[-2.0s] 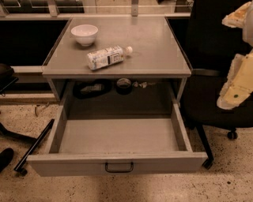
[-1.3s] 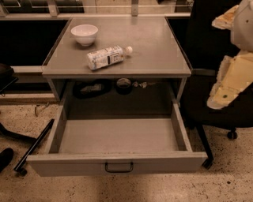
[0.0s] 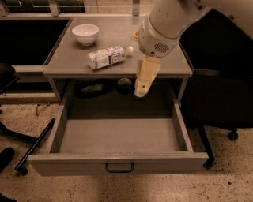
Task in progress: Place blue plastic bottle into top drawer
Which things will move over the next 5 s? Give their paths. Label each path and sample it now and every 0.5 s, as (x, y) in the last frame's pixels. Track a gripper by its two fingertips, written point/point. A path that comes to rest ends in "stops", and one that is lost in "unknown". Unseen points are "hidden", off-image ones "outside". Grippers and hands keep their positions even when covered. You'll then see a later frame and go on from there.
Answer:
robot gripper: (139, 94)/(132, 37) (126, 83)/(114, 31) (121, 77)/(107, 28) (117, 75)/(102, 28) (111, 73)/(94, 32) (103, 68)/(88, 28) (99, 68)/(86, 29) (99, 69)/(87, 32) (100, 65)/(89, 34) (98, 59)/(92, 42) (97, 56)/(92, 44)

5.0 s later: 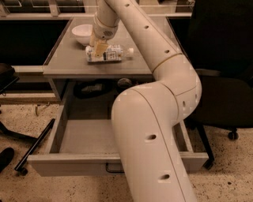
robot gripper: (97, 56)/(92, 44) (96, 53)/(92, 45) (96, 52)/(92, 45) (96, 52)/(92, 45) (99, 59)/(91, 37) (102, 66)/(90, 29) (103, 67)/(91, 30) (106, 69)/(95, 32) (106, 69)/(97, 35) (104, 64)/(99, 44) (107, 60)/(104, 44)

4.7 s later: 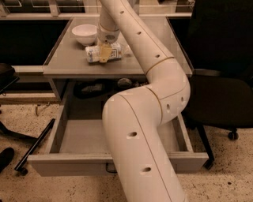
plastic bottle with white cap: (108, 52) (113, 50) (122, 46) (130, 47) (132, 52) (137, 57) (131, 77) (125, 95) (123, 103) (121, 112) (119, 118)
robot gripper: (103, 62)/(100, 46) (109, 59)/(106, 43) (117, 55)/(115, 38) (127, 58)/(124, 38) (128, 64)/(125, 43) (131, 68)/(129, 47) (125, 87)/(125, 67) (117, 105)/(119, 86) (116, 112)/(118, 94) (113, 122)/(115, 104) (111, 127)/(113, 111)

